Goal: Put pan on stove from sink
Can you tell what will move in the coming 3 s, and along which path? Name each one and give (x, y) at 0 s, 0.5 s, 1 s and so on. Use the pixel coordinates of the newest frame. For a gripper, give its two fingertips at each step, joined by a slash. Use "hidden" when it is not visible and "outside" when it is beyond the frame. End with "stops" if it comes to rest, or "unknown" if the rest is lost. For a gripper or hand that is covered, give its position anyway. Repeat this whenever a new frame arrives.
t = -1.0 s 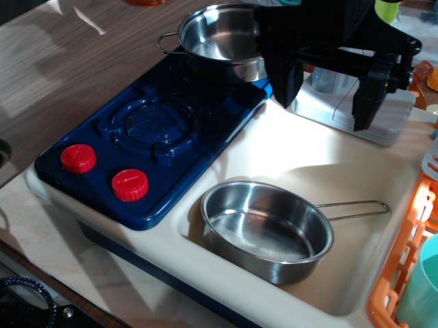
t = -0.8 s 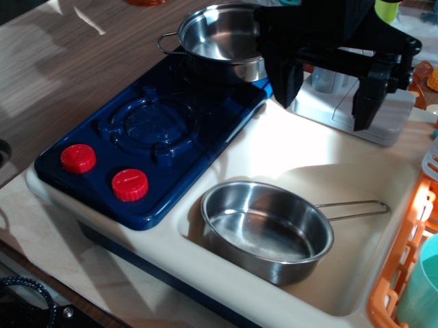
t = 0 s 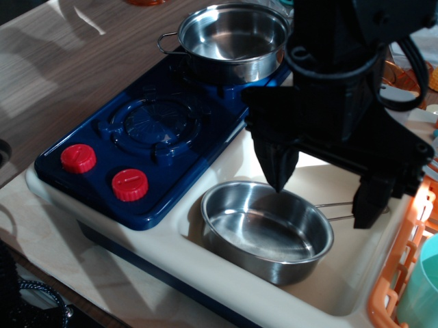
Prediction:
steel pan with long handle: (268, 231) (268, 231) (268, 231) (267, 231) (264, 228) (235, 206) (199, 147)
black robot gripper: (279, 193)/(359, 228) (276, 236)/(352, 279) (266, 254)/(337, 295) (278, 260)/(317, 282) (309, 253)/(323, 262) (295, 207)/(308, 212) (257, 165)/(268, 174)

